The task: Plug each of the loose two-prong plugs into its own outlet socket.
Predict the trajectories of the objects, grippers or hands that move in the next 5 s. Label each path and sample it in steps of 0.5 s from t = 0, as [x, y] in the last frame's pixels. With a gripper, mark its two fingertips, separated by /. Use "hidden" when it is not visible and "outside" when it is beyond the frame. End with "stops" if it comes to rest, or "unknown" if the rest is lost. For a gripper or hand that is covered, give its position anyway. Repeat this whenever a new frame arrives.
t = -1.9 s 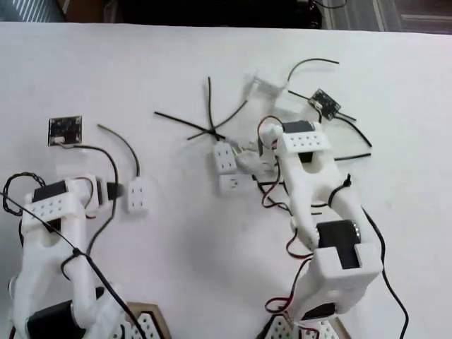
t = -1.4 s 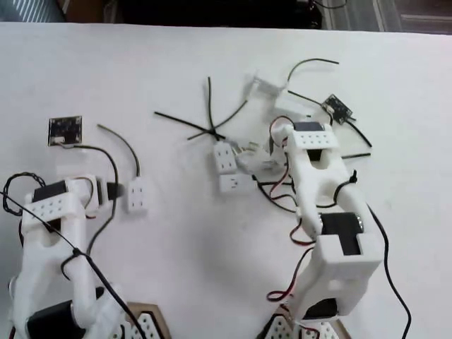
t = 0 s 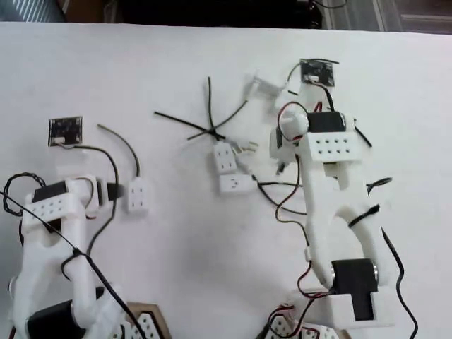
white two-prong plug with black cord: hidden hidden [284, 231] [284, 221] [270, 207] [237, 205] [209, 201] [210, 202] [238, 188] [272, 169] [296, 157]
left gripper: [124, 189]/[120, 192] [124, 189]/[120, 192] [124, 190]/[121, 194] [125, 190]/[121, 194] [135, 181]/[131, 187] [163, 171]/[157, 180] [192, 181]/[184, 191] [208, 199]/[202, 206] [209, 188]/[204, 194] [207, 170]/[202, 176] [215, 160]/[207, 163]
right gripper: [278, 174]/[287, 167] [277, 214]/[281, 206] [275, 231]/[281, 223] [279, 227]/[286, 218] [267, 219]/[275, 210] [232, 212]/[242, 205] [200, 201]/[212, 195] [199, 204]/[211, 198] [228, 187]/[240, 185] [264, 165]/[277, 166] [290, 150]/[303, 155]

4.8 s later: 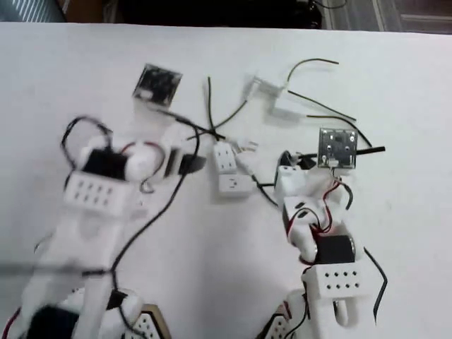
white two-prong plug with black cord: [292, 157] [302, 155] [307, 155] [307, 155] [300, 158] [288, 163] [232, 171] [195, 163] [181, 164] [180, 166] [183, 168]
white two-prong plug with curved black cord: [244, 164] [243, 164] [237, 161] [232, 159] [232, 158] [232, 158] [232, 158] hidden hidden [232, 158] [233, 158]
white double socket with black cord: [225, 157] [225, 157] [218, 159] [201, 166] [192, 169] [191, 169] [191, 169] [190, 170] [189, 171] [187, 172] [187, 174]
left gripper: [206, 160]/[201, 165] [228, 162]/[215, 159] [228, 162]/[215, 157] [210, 173]/[204, 162] [196, 168]/[191, 157] [184, 148]/[178, 141] [139, 141]/[134, 137] [112, 156]/[107, 157] [117, 181]/[112, 183] [119, 185]/[114, 187] [120, 187]/[115, 189]
right gripper: [286, 151]/[299, 155] [297, 148]/[309, 154] [302, 146]/[313, 153] [302, 146]/[313, 153] [294, 150]/[306, 156] [281, 156]/[293, 160] [223, 172]/[235, 170] [190, 169]/[200, 163] [180, 173]/[190, 166] [179, 176]/[189, 169] [179, 181]/[189, 173]

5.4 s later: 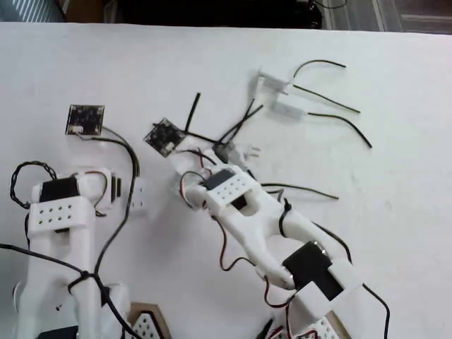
white two-prong plug with black cord: [183, 168] [180, 165] [182, 155] [183, 141] [181, 133] [183, 121] [212, 103] [234, 103] [228, 115] [219, 124] [219, 124]
white double socket with black cord: [187, 175] [186, 174] [185, 164] [181, 150] [179, 142] [185, 134] [214, 117] [232, 115] stops
right gripper: [179, 182]/[189, 174] [179, 179]/[189, 172] [179, 169]/[189, 162] [181, 150]/[191, 143] [178, 141]/[188, 134] [179, 129]/[189, 123] [210, 113]/[221, 107] [232, 111]/[244, 107] [233, 127]/[248, 122] [230, 142]/[247, 135] [229, 148]/[245, 140]

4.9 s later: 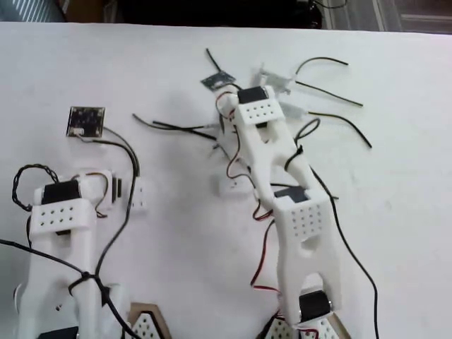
white two-prong plug with straight black cord: [240, 148] [239, 146] [236, 159] [221, 171] [232, 180] [265, 182] [268, 181] [267, 181] [266, 180] [272, 179] [278, 177]
white two-prong plug with curved black cord: [235, 158] [235, 158] [238, 165] hidden hidden hidden [262, 206] stops
white single socket with black cord: [236, 185] [236, 185] [236, 185] [230, 194] [226, 201] [227, 205] stops
right gripper: [229, 147]/[246, 140] [227, 151]/[242, 142] [232, 165]/[240, 156] [219, 179]/[227, 170] [232, 191]/[240, 181] [268, 195]/[275, 186] [271, 193]/[278, 183] [267, 191]/[275, 181] [264, 188]/[272, 178] [270, 185]/[278, 176] [275, 182]/[284, 174]

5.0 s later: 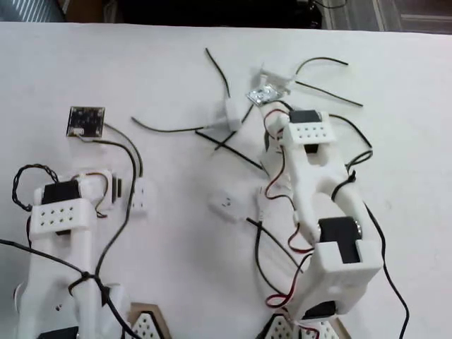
white two-prong plug with straight black cord: [278, 177] [276, 175] [278, 172] [277, 174] [278, 174] [277, 169] [261, 162] [234, 165] [194, 182] [186, 189] [188, 192]
left gripper: [121, 189]/[116, 190] [121, 189]/[116, 190] [121, 189]/[116, 190] [121, 189]/[116, 190] [121, 189]/[116, 190] [124, 184]/[119, 186] [139, 164]/[133, 168] [156, 151]/[150, 156] [173, 149]/[166, 158] [182, 155]/[176, 165] [190, 161]/[184, 172]
right gripper: [275, 182]/[284, 174] [267, 182]/[278, 172] [268, 179]/[279, 169] [269, 180]/[278, 170] [271, 180]/[279, 171] [272, 177]/[280, 168] [255, 170]/[266, 163] [228, 170]/[241, 165] [187, 185]/[200, 178] [179, 193]/[192, 185] [179, 198]/[193, 190]

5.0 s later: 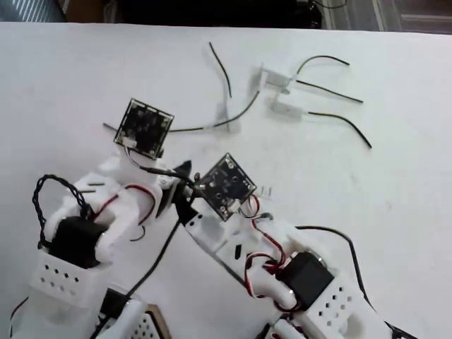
white two-prong plug with straight black cord: [188, 192] [196, 182] [219, 175] [231, 169] [235, 167] [239, 166] [228, 169] [194, 181] [160, 193] [159, 186] [157, 185]
white double socket with black cord: [140, 195] hidden [140, 195] [143, 194] [152, 191] [160, 189] [165, 187] stops
left gripper: [190, 161]/[184, 172] [162, 157]/[156, 165] [145, 177]/[140, 179] [150, 202]/[145, 197] [152, 192]/[146, 189] [154, 182]/[147, 182] [147, 181]/[141, 182] [127, 191]/[121, 193] [107, 202]/[102, 204] stops
right gripper: [179, 198]/[193, 190] [187, 183]/[200, 176] [208, 171]/[221, 167] [221, 163]/[233, 161] [225, 161]/[238, 159] [229, 159]/[242, 158] [218, 164]/[230, 162] [183, 180]/[193, 175] [148, 196]/[156, 187] [148, 189]/[156, 181] [145, 188]/[154, 179]

